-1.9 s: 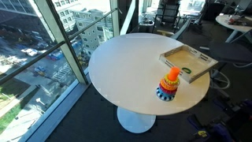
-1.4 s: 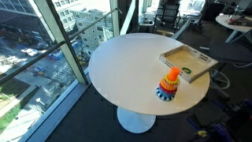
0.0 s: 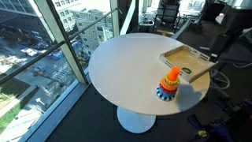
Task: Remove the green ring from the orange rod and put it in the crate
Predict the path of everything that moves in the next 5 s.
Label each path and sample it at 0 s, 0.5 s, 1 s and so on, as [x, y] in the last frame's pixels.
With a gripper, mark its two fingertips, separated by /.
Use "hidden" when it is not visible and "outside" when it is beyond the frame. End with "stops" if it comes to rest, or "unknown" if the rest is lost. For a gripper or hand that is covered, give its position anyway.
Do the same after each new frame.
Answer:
gripper: [224, 53]/[213, 62] [218, 50]/[207, 59] [217, 51]/[206, 59] [206, 59]/[196, 68] [203, 66]/[193, 75] [200, 72]/[189, 80] [197, 75]/[187, 83] [197, 75]/[186, 83] [192, 75]/[182, 83] [186, 74]/[176, 83] [182, 74]/[172, 82]

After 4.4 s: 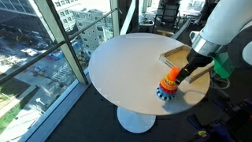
yellow-green ring: [172, 80] [172, 80] [172, 79] [171, 79] [171, 76] [171, 71] [173, 63] [180, 58] [190, 57] [193, 57] [195, 58]
gripper: [187, 75]/[177, 83] [183, 74]/[173, 82] [181, 75]/[171, 83] [178, 77]/[170, 83] [177, 76]/[169, 82] [178, 71]/[170, 77] [180, 64]/[172, 69] [186, 59]/[177, 63] [197, 59]/[188, 61] [200, 58]/[190, 60] [201, 60]/[191, 61]

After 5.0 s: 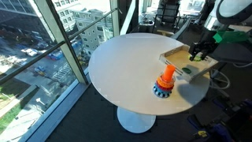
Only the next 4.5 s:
yellow-green ring: [195, 58] [193, 62] [192, 66] [190, 70] [190, 72] stops
gripper: [201, 60]/[191, 61] [199, 63]/[189, 63] [198, 68]/[188, 68] [198, 69]/[186, 70] [196, 67]/[183, 68] [194, 64]/[182, 66] [201, 62]/[189, 66] [207, 56]/[194, 60] [218, 47]/[203, 52] [226, 40]/[208, 46]

